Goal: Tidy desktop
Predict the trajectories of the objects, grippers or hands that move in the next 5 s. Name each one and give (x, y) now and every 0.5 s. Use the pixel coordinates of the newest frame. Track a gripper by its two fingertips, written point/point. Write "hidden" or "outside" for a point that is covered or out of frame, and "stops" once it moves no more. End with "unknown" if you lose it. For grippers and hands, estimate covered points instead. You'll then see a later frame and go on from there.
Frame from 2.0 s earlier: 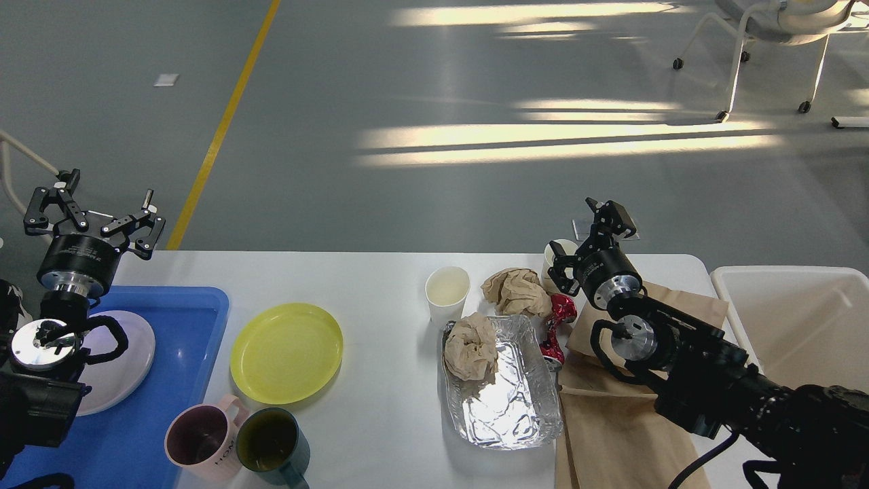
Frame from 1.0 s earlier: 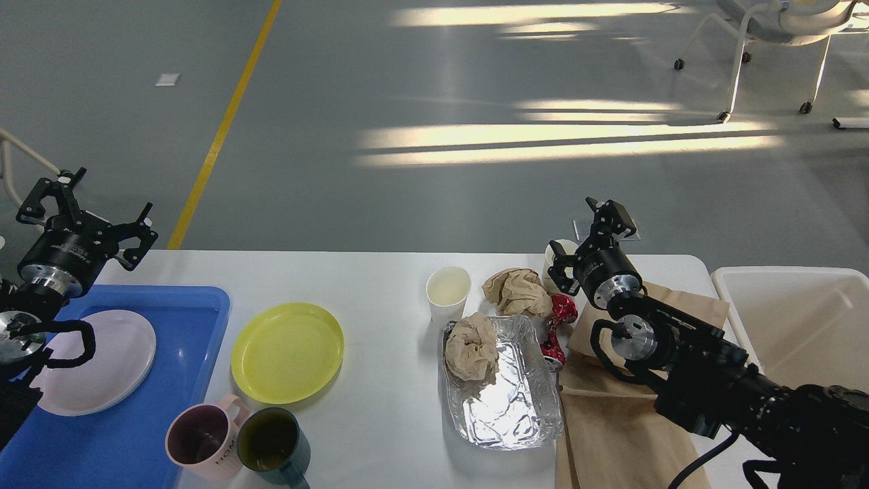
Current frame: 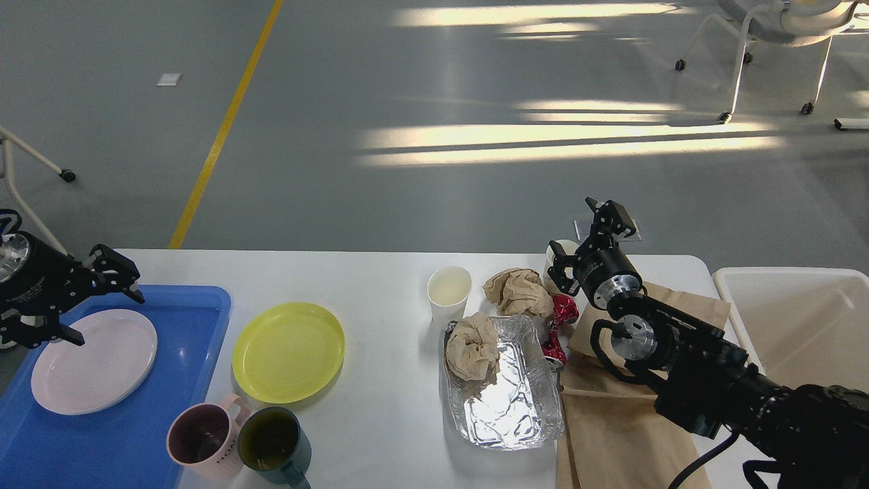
pink mug: (205, 440) (205, 440) (205, 440) (205, 440) (205, 440) (206, 440) (208, 440) (217, 430) (212, 384) (195, 329) (47, 376)
dark green mug: (273, 447) (273, 447) (273, 447) (273, 447) (273, 447) (273, 447) (273, 447) (283, 446) (290, 444) stops
robot's left gripper: (139, 294)/(84, 332) (161, 364)/(87, 378) (163, 414)/(88, 414) (184, 432)/(113, 431) (196, 442)/(132, 442) (206, 452)/(160, 453) (211, 429)/(167, 429) (204, 447)/(202, 447) (201, 420)/(201, 420) (157, 332)/(157, 332) (8, 385)/(8, 385)

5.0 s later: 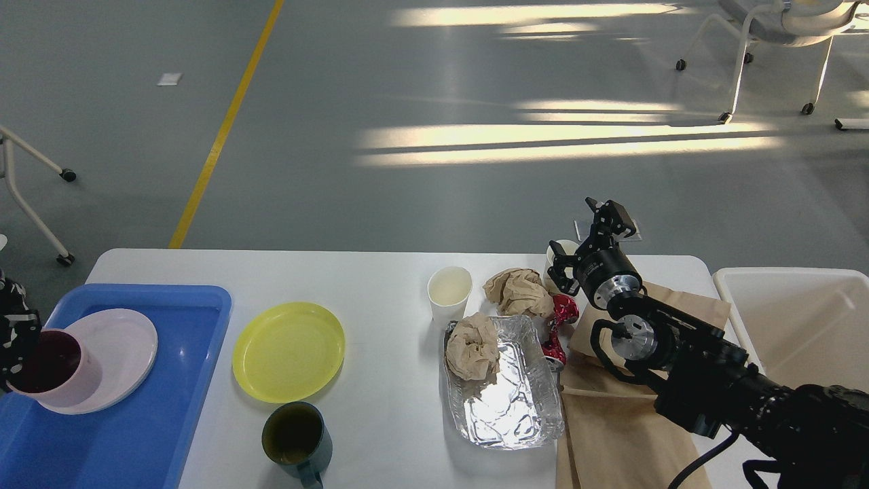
pink mug: (56, 368) (18, 418) (19, 440) (19, 455) stops
robot's left gripper: (16, 379)/(16, 379) outside outside outside outside (65, 294)/outside (224, 293)/(161, 292) (290, 321)/(232, 316) (309, 383)/(253, 377) (302, 411)/(247, 405) (296, 430)/(241, 425)

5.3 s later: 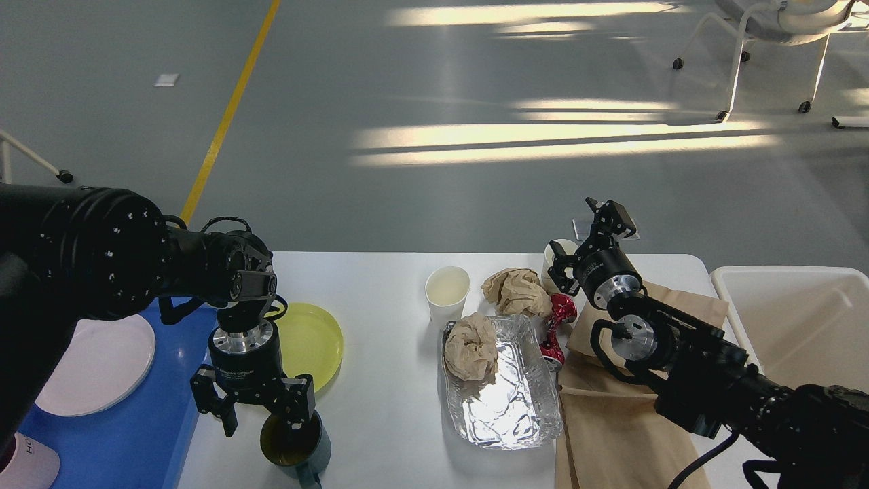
dark green mug: (296, 443) (296, 443) (296, 443) (303, 447) (272, 404) (213, 333) (138, 393) (99, 441) (101, 450) (101, 459) (91, 469)
robot's left gripper: (294, 436)/(239, 430) (298, 428)/(248, 422) (302, 429)/(267, 425) (280, 445)/(279, 445) (293, 392)/(293, 392) (178, 335)/(178, 335) (86, 405)/(86, 405) (60, 451)/(59, 451) (61, 457)/(59, 458) (75, 461)/(57, 467) (92, 435)/(19, 459)

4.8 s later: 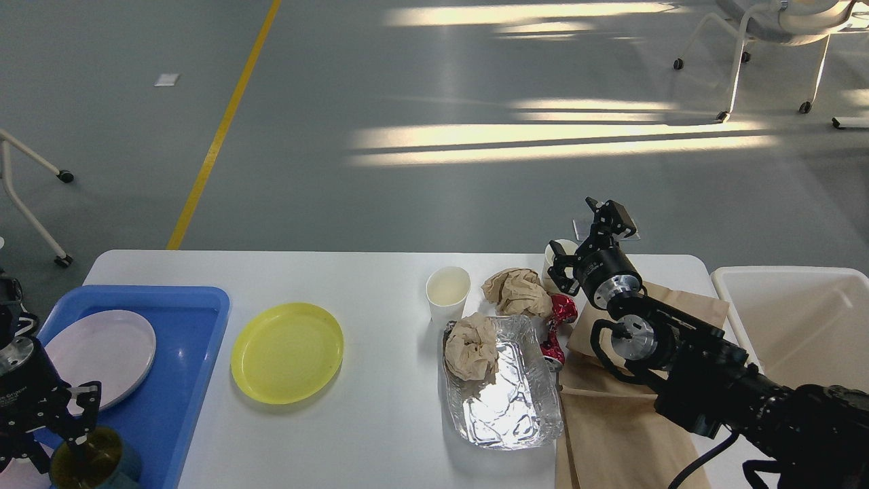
robot's left gripper: (92, 447)/(36, 466) (98, 388)/(25, 410) (206, 293)/(144, 296) (272, 326)/(218, 332) (276, 349)/(226, 358) (272, 372)/(222, 382) (278, 376)/(230, 390) (275, 383)/(236, 395) (268, 382)/(232, 393) (263, 384)/(236, 392) (257, 386)/(239, 392)

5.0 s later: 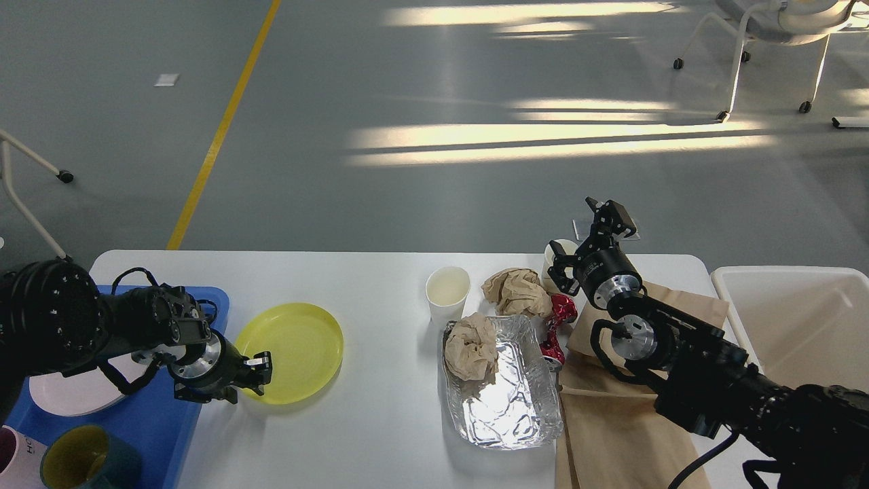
yellow plate: (287, 353) (285, 363) (286, 376) (264, 338) (182, 301) (113, 308) (88, 326) (84, 334) (83, 344) (91, 359) (92, 360)
robot's left gripper: (257, 386)/(239, 392) (246, 392)/(235, 395) (234, 392)/(230, 393) (217, 342)/(217, 342) (114, 319)/(114, 319) (50, 332)/(50, 332) (16, 358)/(14, 360) (11, 361)/(8, 363) (30, 353)/(1, 374) (51, 330)/outside (16, 284)/outside

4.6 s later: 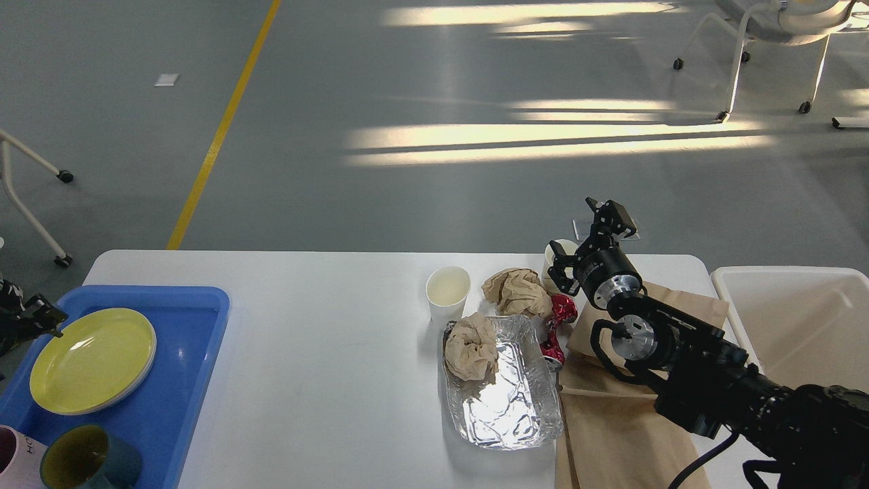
robot's left gripper: (50, 329)/outside (21, 268)/outside (49, 189)/(64, 246) (38, 173)/(104, 202) (63, 120)/(130, 149) (108, 132)/(171, 157) (130, 167)/(190, 189) (156, 212)/(212, 232) (160, 225)/(216, 245) stops

